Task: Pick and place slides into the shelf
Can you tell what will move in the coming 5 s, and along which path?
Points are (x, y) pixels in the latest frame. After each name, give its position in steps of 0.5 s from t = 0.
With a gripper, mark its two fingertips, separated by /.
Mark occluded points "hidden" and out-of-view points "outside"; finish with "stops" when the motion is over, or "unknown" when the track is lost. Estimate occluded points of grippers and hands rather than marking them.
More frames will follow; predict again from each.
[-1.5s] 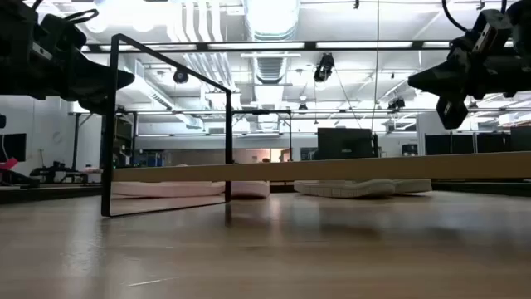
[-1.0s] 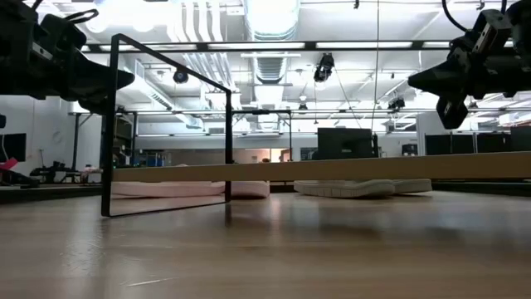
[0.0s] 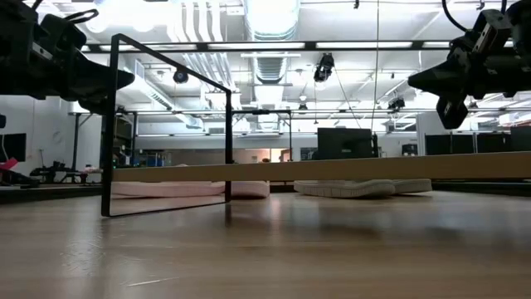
robot's left gripper: (130, 80)/(130, 80) (130, 80)/(130, 80) (130, 80)/(130, 80) (132, 80)/(132, 80) (138, 62)/(138, 62) (145, 44)/(145, 28) (145, 37)/(144, 18) (146, 35)/(145, 15) (147, 36)/(145, 16) (149, 42)/(148, 23) (149, 42)/(148, 23)
robot's right gripper: (409, 81)/(409, 81) (409, 81)/(409, 81) (409, 80)/(409, 80) (404, 84)/(404, 87) (408, 40)/(403, 65) (402, 12)/(401, 39) (392, 50)/(396, 63) (380, 92)/(381, 97) (385, 116)/(383, 112) (385, 133)/(380, 127) (368, 148)/(364, 140)

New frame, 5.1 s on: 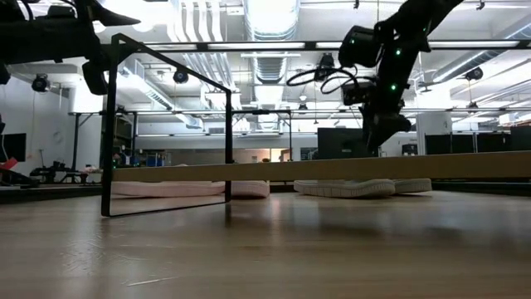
cream slide sandal: (392, 180) (392, 180) (392, 180) (391, 180) (391, 178) (380, 164) (373, 125) (366, 85) (359, 52) (349, 43) (350, 40)
robot's right gripper: (368, 153)/(363, 144) (362, 169)/(356, 158) (357, 170)/(355, 161) (360, 175)/(358, 170) (359, 172)/(359, 171) (365, 155)/(365, 155) (378, 117)/(378, 117) (368, 70)/(368, 70) (366, 55)/(366, 55) (354, 51)/(354, 51) (363, 55)/(364, 55)

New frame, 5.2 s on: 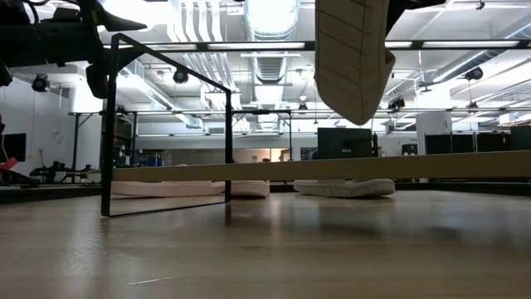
cream slide sandal: (353, 40) (344, 35) (335, 31) (321, 25) (315, 31) (300, 37) (300, 40) (298, 41) (291, 37) (289, 38) (286, 37)
robot's left gripper: (153, 47)/(153, 28) (155, 17)/outside (197, 1)/outside outside (241, 14)/outside (258, 19)/outside (259, 25)/(267, 1) (256, 18)/outside (247, 2)/outside (248, 9)/(261, 6) (257, 13)/(269, 11)
robot's right gripper: (368, 58)/(368, 58) (368, 54)/(368, 54) (350, 44)/(350, 44) (334, 30)/(334, 30) (330, 36)/(331, 36) (317, 39)/(317, 39) (317, 39)/(317, 39) (315, 39)/(315, 39) (316, 43)/(316, 43) (312, 39)/(312, 39) (311, 38)/(311, 38)

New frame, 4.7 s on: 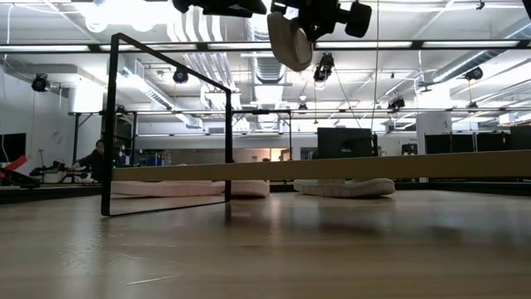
cream slide sandal: (290, 40) (284, 36) (278, 32) (279, 29) (286, 21) (284, 18) (281, 19) (275, 19) (276, 12) (269, 7) (267, 4)
robot's left gripper: (253, 9)/(265, 6) (261, 15)/(274, 13) (271, 13)/(285, 12) (260, 18)/(275, 20) (247, 24)/(260, 30) (247, 7)/(262, 9) (255, 10)/(271, 13) (260, 1)/(276, 4) outside outside outside
robot's right gripper: (312, 40)/(312, 40) (309, 40)/(309, 40) (301, 39)/(301, 39) (289, 32)/(289, 32) (300, 21)/(300, 21) (301, 23)/(301, 23) (300, 23)/(300, 23) (291, 25)/(291, 25) (289, 19)/(289, 19) (271, 13)/(271, 13) (258, 3)/(258, 3)

